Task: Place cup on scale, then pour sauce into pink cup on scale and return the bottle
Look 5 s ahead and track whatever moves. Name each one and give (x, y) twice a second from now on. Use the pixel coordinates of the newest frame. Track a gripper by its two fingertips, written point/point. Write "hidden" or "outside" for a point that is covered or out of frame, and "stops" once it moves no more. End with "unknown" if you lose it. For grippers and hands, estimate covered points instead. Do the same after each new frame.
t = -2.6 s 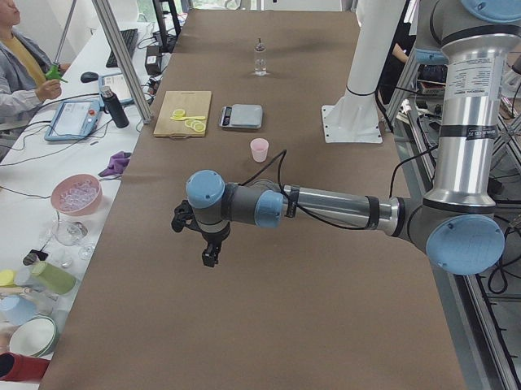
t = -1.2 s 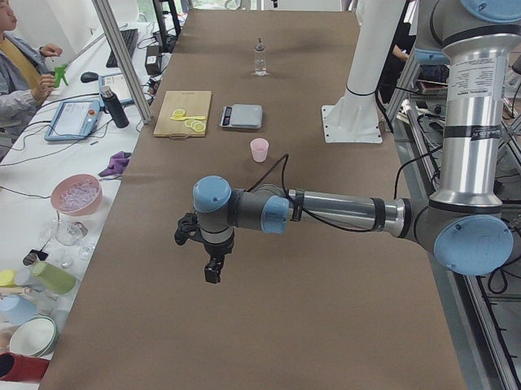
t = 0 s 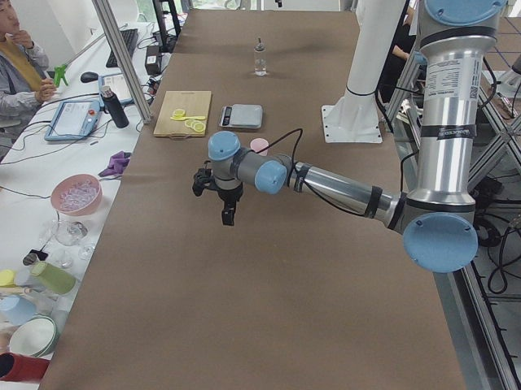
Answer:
pink cup: (260, 149) (260, 149) (260, 149) (260, 149) (259, 148) (259, 146) (256, 138) (248, 115) (243, 103) stops
robot's left gripper: (231, 224)/(236, 202) (255, 171)/(257, 154) (265, 156)/(266, 141) (262, 156)/(263, 142) (259, 159)/(261, 147) (259, 155)/(260, 154) (256, 138)/(257, 138) (246, 108)/(246, 108) (244, 106)/(244, 106) (245, 108)/(244, 107) (246, 112)/(245, 100)

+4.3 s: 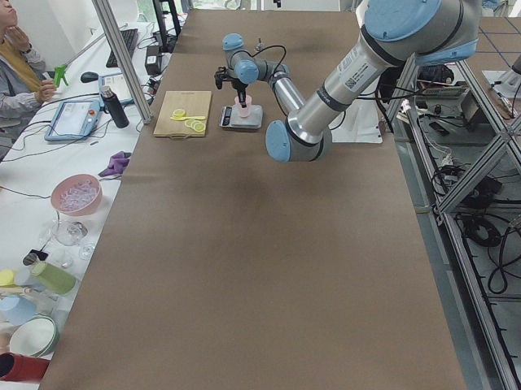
robot's left gripper: (244, 108)/(244, 107) (244, 110)/(244, 102) (244, 118)/(243, 103) (232, 123)/(232, 108) (219, 135)/(221, 120) (215, 139)/(218, 123) stops
robot's right gripper: (280, 8)/(276, 3) (279, 8)/(275, 4) (279, 18)/(271, 15) (280, 26)/(269, 23) (276, 32)/(265, 30) (271, 39)/(261, 37) (269, 44)/(259, 42) (266, 53)/(256, 50) (264, 57)/(254, 53) (265, 60)/(255, 56) (264, 62)/(253, 59)

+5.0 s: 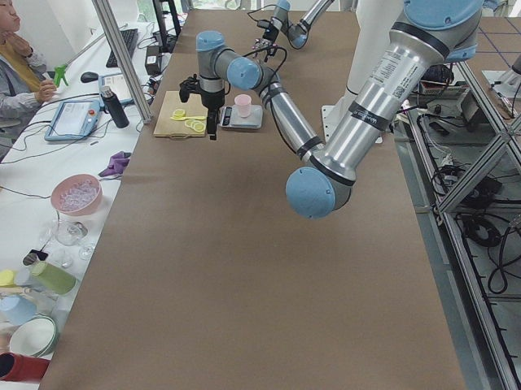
clear glass sauce bottle: (259, 59) (257, 59) (255, 59) (256, 64) (258, 70) (260, 76) (259, 78) (255, 80) (250, 81) (248, 80) (246, 78)
robot's left gripper: (213, 140)/(217, 124) (213, 140)/(217, 124) (211, 142)/(216, 127) (203, 160)/(211, 144) (191, 178)/(203, 161) (183, 199)/(196, 181) (183, 219)/(197, 198) (185, 223)/(199, 201) stops
robot's right gripper: (264, 62)/(253, 59) (262, 63)/(253, 60) (257, 64)/(249, 60) (251, 71)/(243, 67) (256, 82)/(249, 75) (263, 85)/(255, 77) (263, 86)/(255, 79) (257, 92)/(249, 84) (255, 88)/(245, 80) (253, 85)/(243, 77) (251, 84)/(241, 76)

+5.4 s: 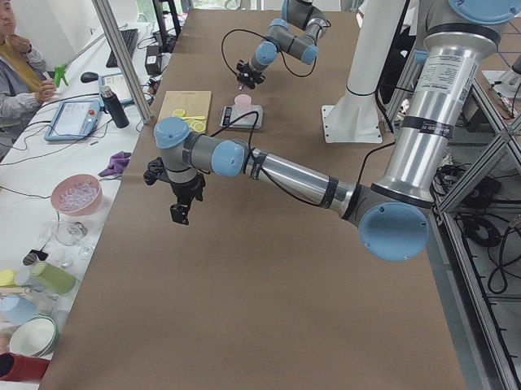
clear glass sauce bottle: (244, 76) (244, 75) (243, 73) (243, 71) (243, 68) (243, 64) (243, 59) (243, 54) (243, 50) (245, 46) (246, 43)
robot's right gripper: (250, 80)/(240, 73) (249, 77)/(238, 71) (247, 75)/(236, 69) (246, 73)/(235, 68) (246, 70)/(235, 65) (249, 69)/(238, 63) (250, 73)/(241, 65) (246, 62)/(238, 54) (246, 51)/(239, 45) stops

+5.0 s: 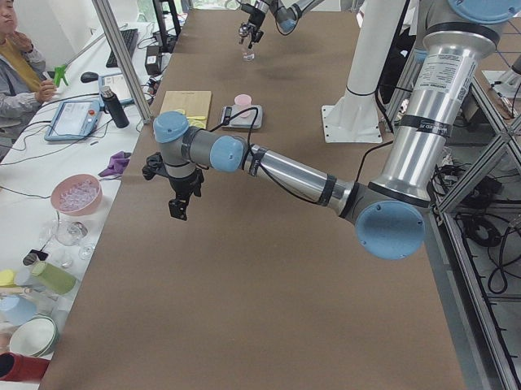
robot's left gripper: (184, 218)/(198, 197) (184, 216)/(198, 195) (184, 216)/(198, 195) (184, 215)/(197, 194) (183, 214)/(197, 193) (183, 214)/(197, 193) (183, 214)/(197, 192) (184, 213)/(197, 192) (185, 214)/(198, 193) (186, 217)/(200, 196) (189, 228)/(202, 206)
robot's right gripper: (248, 48)/(240, 44) (248, 47)/(240, 43) (248, 50)/(240, 47) (249, 52)/(241, 48) (250, 52)/(241, 48) (256, 50)/(246, 45) (262, 38)/(253, 34) (257, 29)/(250, 25) (242, 22)/(240, 17) (236, 22)/(238, 16) (244, 12)/(242, 5)

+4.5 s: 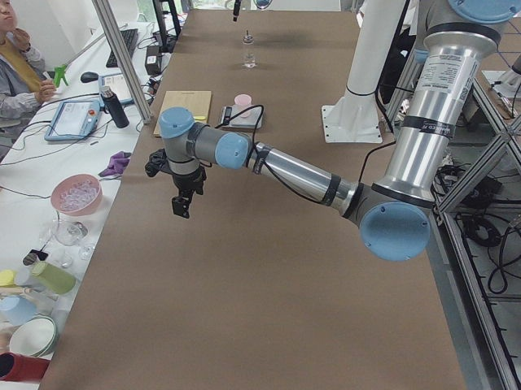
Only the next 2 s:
robot's left gripper: (186, 217)/(200, 196) (189, 226)/(201, 204) (197, 259)/(205, 233) (207, 277)/(212, 249) (208, 281)/(212, 253)
robot's right gripper: (236, 22)/(238, 16) (244, 13)/(242, 6) (253, 4)/outside (260, 5)/outside (259, 6)/outside

